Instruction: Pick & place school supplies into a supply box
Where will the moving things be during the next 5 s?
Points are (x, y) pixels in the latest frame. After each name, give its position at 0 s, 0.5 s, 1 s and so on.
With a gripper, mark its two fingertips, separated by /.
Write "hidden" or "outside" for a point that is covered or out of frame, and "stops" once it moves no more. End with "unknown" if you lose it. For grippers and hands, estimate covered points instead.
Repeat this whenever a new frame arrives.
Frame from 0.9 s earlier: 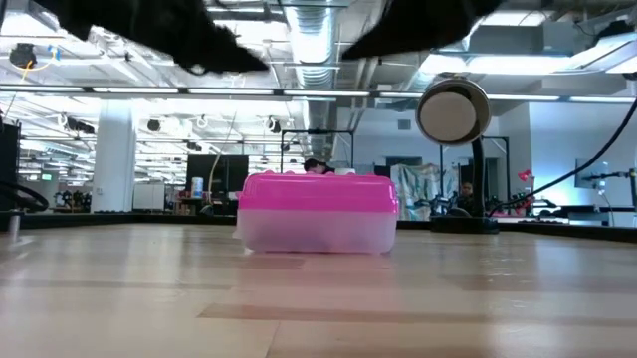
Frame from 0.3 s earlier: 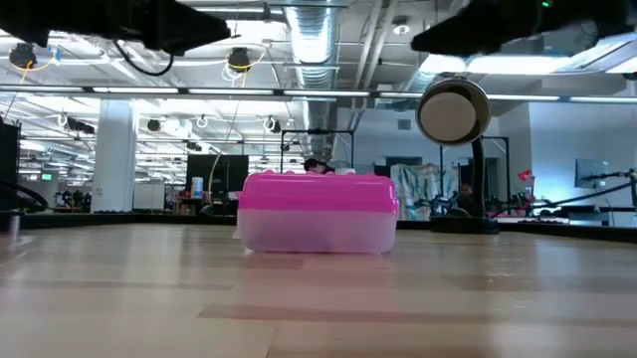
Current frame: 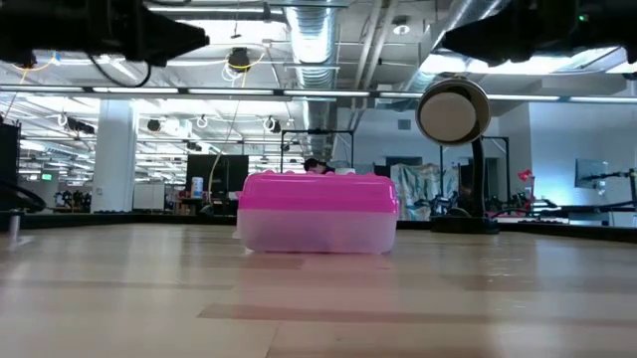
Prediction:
robot's left gripper: (211, 37)/(207, 32) (191, 67)/(186, 63) (190, 85)/(184, 81) (188, 84)/(181, 81) (170, 74)/(158, 71) (163, 80)/(149, 77) stops
robot's right gripper: (442, 37)/(438, 41) (467, 55)/(462, 60) (483, 70)/(477, 75) (493, 91)/(483, 95) (504, 77)/(495, 80) (513, 82)/(503, 85) stops

